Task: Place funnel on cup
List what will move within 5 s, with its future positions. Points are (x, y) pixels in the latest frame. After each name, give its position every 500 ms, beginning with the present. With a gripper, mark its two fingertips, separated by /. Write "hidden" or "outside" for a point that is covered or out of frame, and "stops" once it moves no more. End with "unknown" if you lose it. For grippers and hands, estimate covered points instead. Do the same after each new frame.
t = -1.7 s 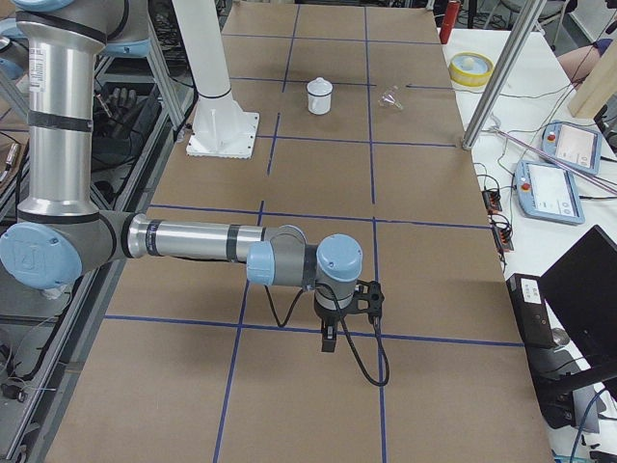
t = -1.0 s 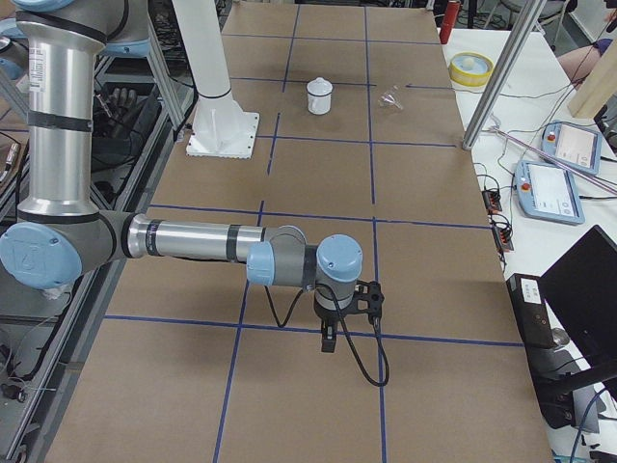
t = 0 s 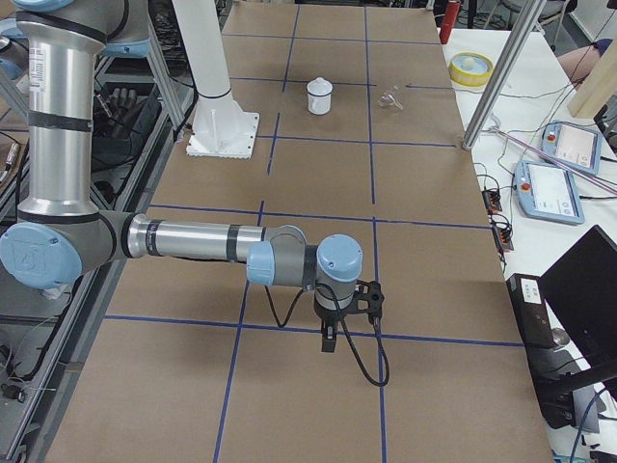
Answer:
robot's left gripper: outside (345, 13)/(349, 18) (331, 46)/(339, 54) (321, 70)/(329, 80) (316, 78)/(323, 87) (316, 79)/(322, 87) (317, 81)/(322, 88) (317, 83)/(320, 87) (318, 84)/(321, 88) (319, 82)/(322, 86) (329, 59)/(333, 62)

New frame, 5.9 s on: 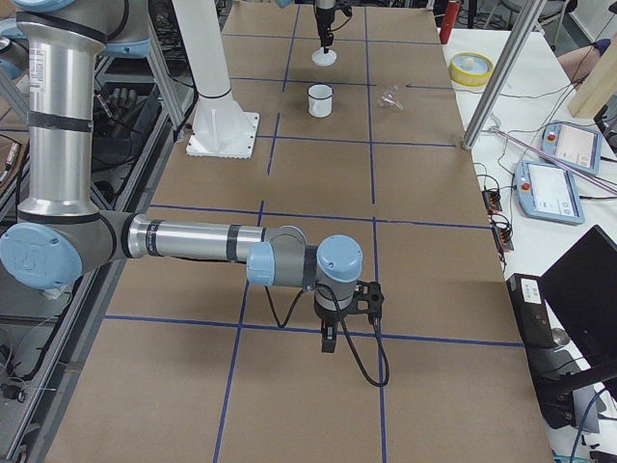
white lid with knob: (324, 57) (321, 72) (312, 81) (306, 88) stops
robot's left gripper: (322, 53)/(324, 57) (319, 70)/(321, 74) (309, 80)/(311, 84) (305, 83)/(307, 88) (306, 81)/(310, 89) (322, 60)/(331, 68) (347, 60)/(359, 66) (368, 70)/(384, 68) (375, 77)/(392, 72) (378, 83)/(394, 75) (380, 85)/(393, 78)

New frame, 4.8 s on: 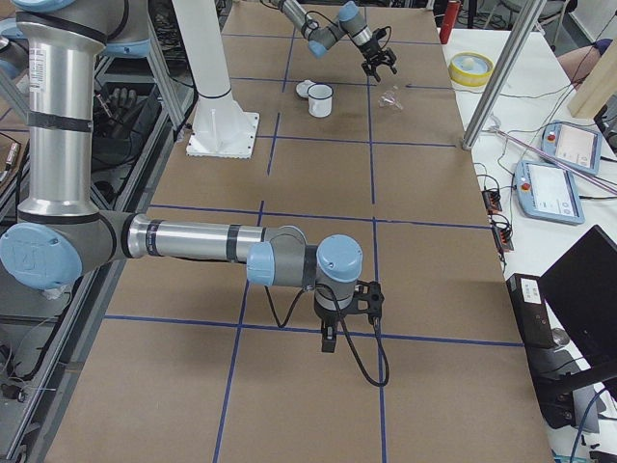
clear glass funnel: (390, 97) (390, 97) (390, 97) (390, 97) (391, 97) (391, 97) (390, 94) (380, 77) (369, 60) (348, 64) (326, 71)
robot's left gripper: (378, 84)/(393, 77) (381, 87)/(394, 80) (387, 91)/(400, 84) (391, 92)/(400, 87) (393, 92)/(399, 88) (393, 92)/(398, 89) (396, 90)/(397, 90) (404, 67)/(405, 66) (382, 54)/(382, 54) (352, 66)/(353, 67) (333, 77)/(334, 77)

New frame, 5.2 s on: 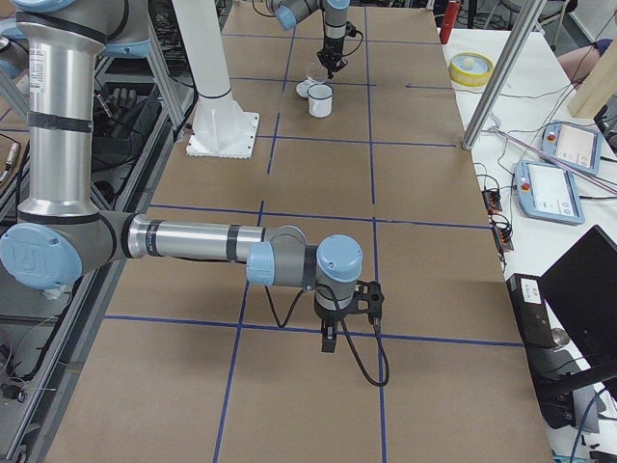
clear glass funnel: (318, 73) (318, 77) (317, 81) (318, 83) (318, 84) stops
robot's left gripper: (328, 81)/(329, 81) (324, 87)/(325, 87) (324, 90)/(325, 91) (325, 93)/(325, 93) (325, 94)/(326, 94) (325, 95)/(326, 95) (326, 95)/(327, 96) (327, 94)/(330, 96) (335, 73)/(348, 83) (354, 40)/(361, 51) (359, 12)/(360, 23)

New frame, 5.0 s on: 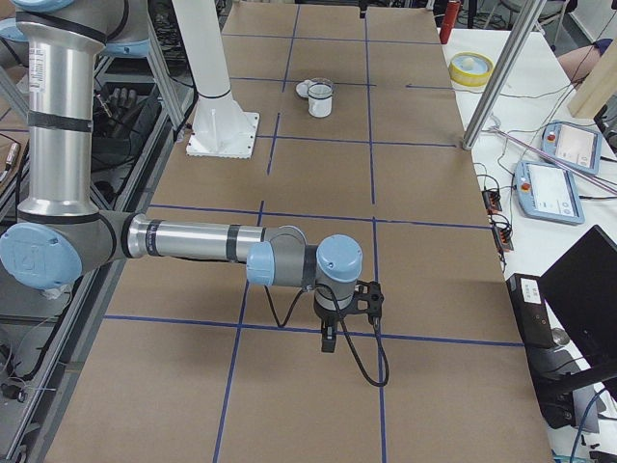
robot's left gripper: (359, 11)/(360, 21) outside/(355, 3) outside outside stops

